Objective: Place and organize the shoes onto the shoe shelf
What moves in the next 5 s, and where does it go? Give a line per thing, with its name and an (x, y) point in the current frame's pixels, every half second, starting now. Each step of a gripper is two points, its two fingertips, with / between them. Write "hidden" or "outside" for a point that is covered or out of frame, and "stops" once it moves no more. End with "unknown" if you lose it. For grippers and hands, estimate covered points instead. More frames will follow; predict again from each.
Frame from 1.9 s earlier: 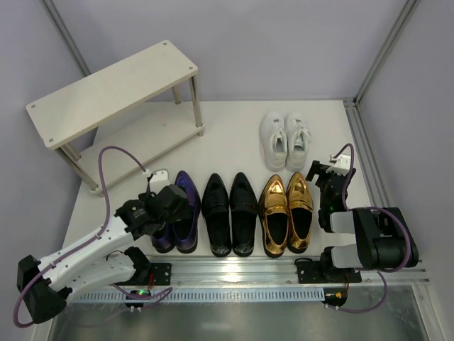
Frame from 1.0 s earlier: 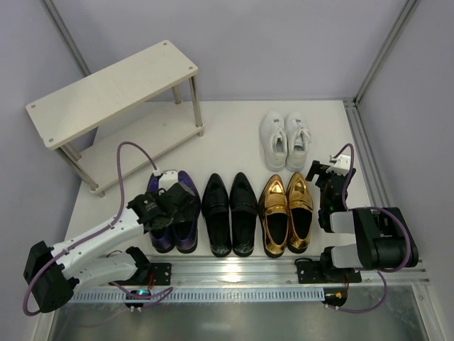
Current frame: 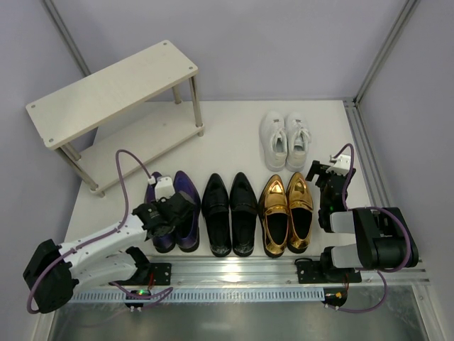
purple loafer: (160, 212) (148, 210) (142, 192) (128, 177) (113, 162) (112, 158) (111, 166) (109, 167) (101, 160) (100, 157) (100, 155)
purple loafer: (187, 211) (176, 207) (170, 190) (154, 173) (139, 157) (137, 153) (137, 160) (136, 162) (128, 150) (127, 145) (127, 144)
robot's left gripper: (172, 214)/(172, 214) (162, 210)/(162, 210) (173, 189)/(173, 189) (145, 159)/(145, 159) (125, 160)/(125, 159) (123, 155)/(123, 154) (124, 168)/(125, 168) (124, 169)/(124, 168) (116, 158)/(116, 157) (115, 152)/(116, 152) (113, 149)/(114, 149)

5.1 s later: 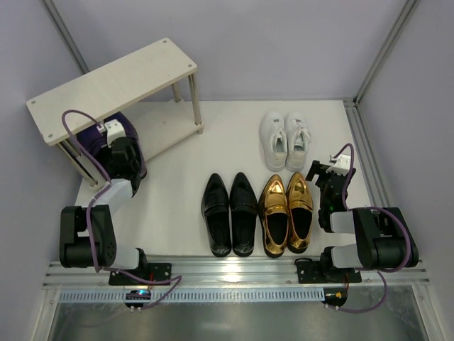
black loafer: (216, 215) (216, 215) (216, 215) (216, 215) (216, 215) (216, 215) (216, 215) (216, 215) (216, 215) (216, 215) (207, 204)
black loafer: (243, 214) (243, 214) (243, 214) (243, 214) (243, 214) (243, 214) (243, 214) (243, 214) (243, 214) (243, 214) (233, 202)
robot's left gripper: (113, 149)/(114, 148) (102, 145)/(121, 136) (117, 133)/(130, 128) (163, 154)/(163, 154) (150, 168)/(150, 168) (143, 171)/(143, 171) (200, 181)/(213, 183) (225, 216)/(252, 218) (223, 220)/(250, 221) (231, 221)/(241, 221) (223, 217)/(224, 217)

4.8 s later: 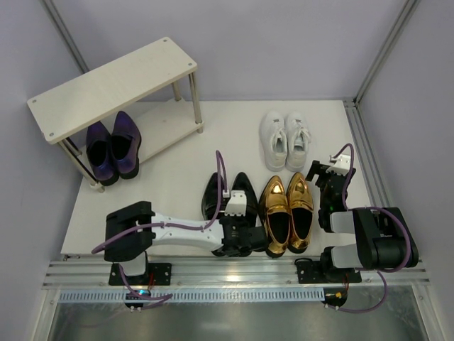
black loafer: (217, 214) (192, 189) (167, 162) (158, 136) (157, 125) (156, 118) (153, 119) (153, 122) stops
black loafer: (243, 214) (218, 185) (193, 157) (183, 132) (181, 118) (180, 109) (177, 110) (175, 112) stops
robot's left gripper: (231, 220)/(232, 220) (207, 200)/(207, 200) (181, 168)/(182, 168) (174, 143)/(174, 143) (175, 120)/(175, 120) (172, 115)/(173, 115) (168, 118)/(168, 118) (155, 114)/(174, 103) (157, 114)/(180, 103) (169, 154)/(195, 146) (221, 193)/(245, 195)

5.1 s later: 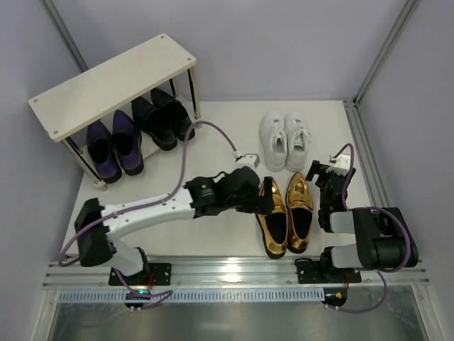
gold loafer: (272, 217) (272, 217) (272, 217) (272, 217) (267, 216) (227, 212) (205, 201) (206, 200) (206, 199) stops
robot's left gripper: (247, 202)/(273, 206) (250, 206)/(277, 210) (221, 197)/(247, 197) (206, 196)/(231, 195) (195, 203)/(220, 201) (184, 205)/(209, 201) (187, 211)/(213, 207) (195, 215)/(221, 214) (199, 213)/(215, 210) (202, 209)/(218, 207) (202, 210)/(217, 209)
robot's right gripper: (315, 164)/(339, 168) (309, 162)/(333, 164) (286, 158)/(309, 157) (269, 207)/(291, 205) (269, 217)/(275, 216) (228, 211)/(229, 210) (203, 183)/(227, 181) (249, 157)/(274, 158) (260, 161)/(286, 161) (271, 160)/(298, 160) (274, 163)/(300, 163)

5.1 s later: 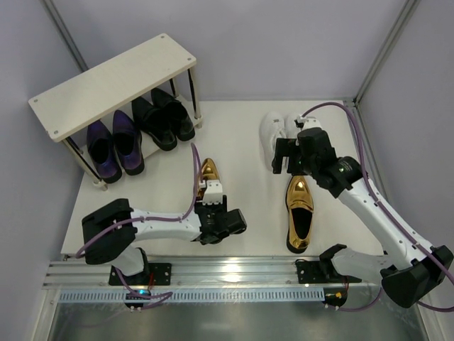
gold loafer: (209, 197) (208, 195) (206, 194) (206, 193) (206, 188) (209, 137) (139, 77) (65, 77) (62, 92) (60, 99) (61, 99)
robot's left gripper: (202, 209)/(217, 208) (201, 214)/(220, 211) (195, 213)/(219, 208) (201, 205)/(211, 203) (201, 197)/(212, 197) (204, 155)/(217, 156) (130, 77)/(145, 73) (71, 92)/(85, 85) (58, 106)/(72, 99) stops

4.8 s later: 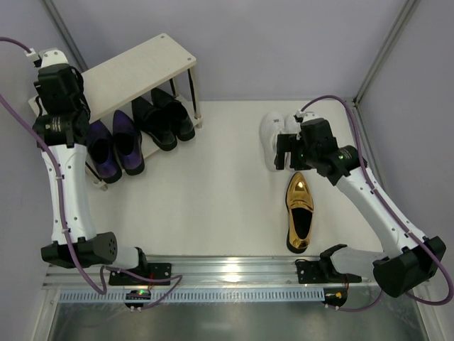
gold loafer: (299, 212) (299, 212) (299, 212) (299, 212) (299, 212) (299, 212) (297, 212) (269, 223) (215, 153) stops
robot's left gripper: (58, 107)/(73, 103) (59, 106)/(74, 102) (46, 102)/(80, 90) (121, 85)/(152, 80) (235, 174)/(259, 182) (230, 175)/(255, 182) (226, 180)/(250, 186) (219, 181)/(244, 186) (210, 180)/(235, 184) (212, 186)/(237, 191) (208, 174)/(235, 179)
robot's right gripper: (276, 162)/(302, 161) (276, 162)/(301, 160) (275, 162)/(301, 160) (282, 158)/(309, 158) (309, 177)/(334, 186) (291, 204)/(314, 211) (291, 215)/(307, 217) (275, 227)/(276, 227) (218, 167)/(219, 167) (219, 153)/(232, 155) (227, 134)/(249, 136)

